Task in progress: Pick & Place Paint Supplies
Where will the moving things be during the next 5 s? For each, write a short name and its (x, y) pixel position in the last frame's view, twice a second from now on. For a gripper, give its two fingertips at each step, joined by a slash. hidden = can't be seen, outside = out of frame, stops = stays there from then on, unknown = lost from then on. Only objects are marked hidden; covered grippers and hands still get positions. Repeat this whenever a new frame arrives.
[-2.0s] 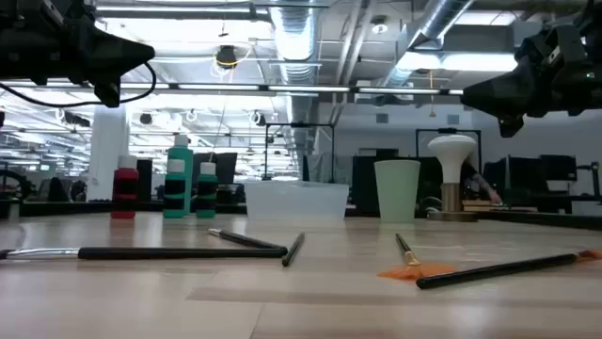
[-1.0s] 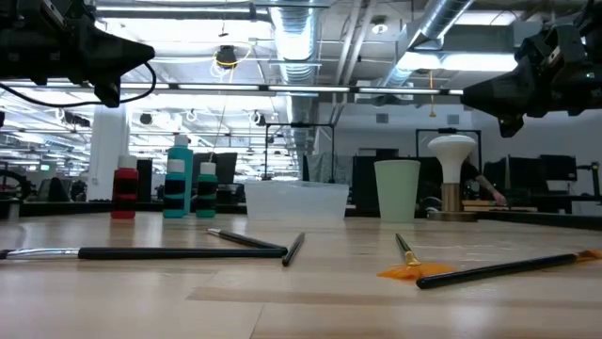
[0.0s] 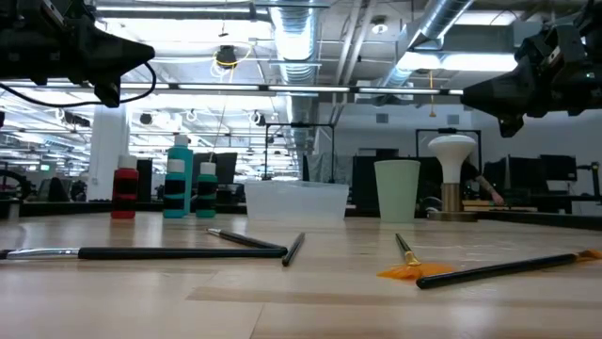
tall teal paint bottle: (180, 175) (180, 175) (180, 175) (180, 175) (180, 175) (180, 175) (180, 175) (180, 175) (181, 175) (187, 166) (199, 144)
robot's left gripper: (153, 54)/(152, 54) (145, 5)/(145, 4) (149, 11)/(149, 10) outside outside (187, 41)/(195, 34) (175, 106)/(188, 101) (184, 129)/(197, 125) (186, 147)/(200, 146) (190, 148)/(198, 147) (195, 132)/(202, 130)

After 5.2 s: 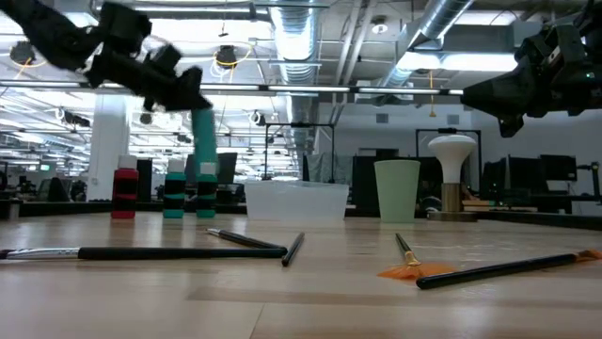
tall teal paint bottle: (204, 135) (272, 101) (306, 129) (314, 153) (311, 164) (309, 176) stops
robot's left gripper: (209, 106)/(215, 104) (274, 64)/(279, 60) (315, 102)/(320, 99) (318, 135)/(324, 134) (314, 141)/(319, 140) (313, 144)/(318, 144) (311, 145)/(319, 144) (289, 83)/(303, 74) outside outside outside

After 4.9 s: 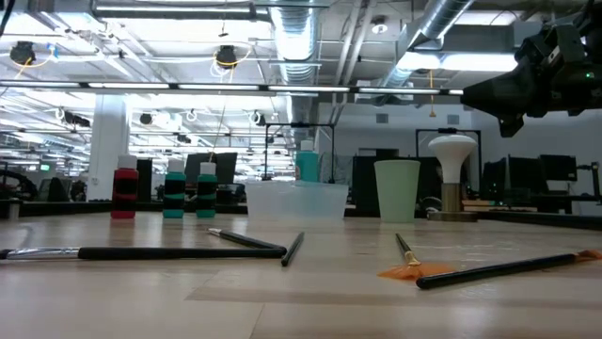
tall purple paint bottle: hidden hidden hidden hidden (204, 49) (272, 77) (320, 123) (324, 134) (327, 153) (322, 166) (321, 170)
robot's left gripper: outside outside outside outside outside (277, 38)/(282, 34) (320, 85)/(327, 83) (327, 92)/(333, 91) (330, 116)/(337, 116) (324, 130)/(331, 129) (322, 134)/(330, 133)

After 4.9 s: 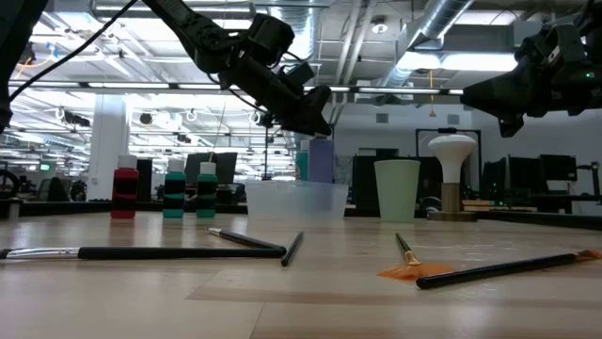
robot's left gripper: (322, 134)/(330, 132) (323, 137)/(331, 135) (323, 139)/(331, 137) (323, 137)/(332, 135) (302, 105)/(315, 101) (228, 99)/(238, 94) (209, 142)/(222, 139) (204, 152)/(215, 152) (209, 166)/(221, 168) stops

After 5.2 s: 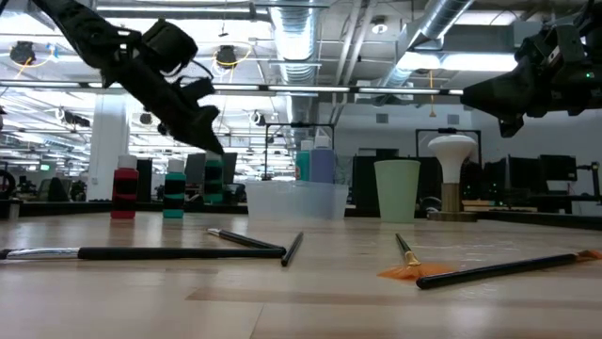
small green paint bottle with black bands: (214, 177) (257, 120) (290, 151) (293, 168) (290, 179) (287, 191) stops
robot's left gripper: (217, 152)/(223, 152) (255, 99)/(262, 96) (293, 132)/(299, 130) (290, 161)/(297, 160) (289, 165)/(296, 166) (289, 167)/(296, 168) (287, 167)/(295, 168) (273, 125)/(285, 125) (187, 91)/(199, 82) (179, 138)/(188, 135) (174, 158)/(183, 157)

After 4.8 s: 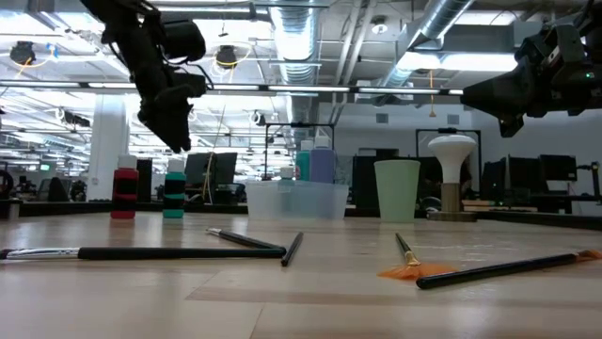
small teal paint bottle with black bands: (174, 189) (174, 189) (175, 189) (181, 187) (192, 171) (232, 153) (279, 134) (294, 160) (295, 176) (298, 175) (301, 171)
robot's left gripper: (179, 151)/(188, 150) (172, 166)/(180, 165) (174, 169)/(178, 170) (179, 168)/(182, 168) (185, 156)/(190, 155) (221, 114)/(226, 110) (271, 109)/(276, 104) (285, 148)/(291, 146) (286, 163)/(293, 161) stops

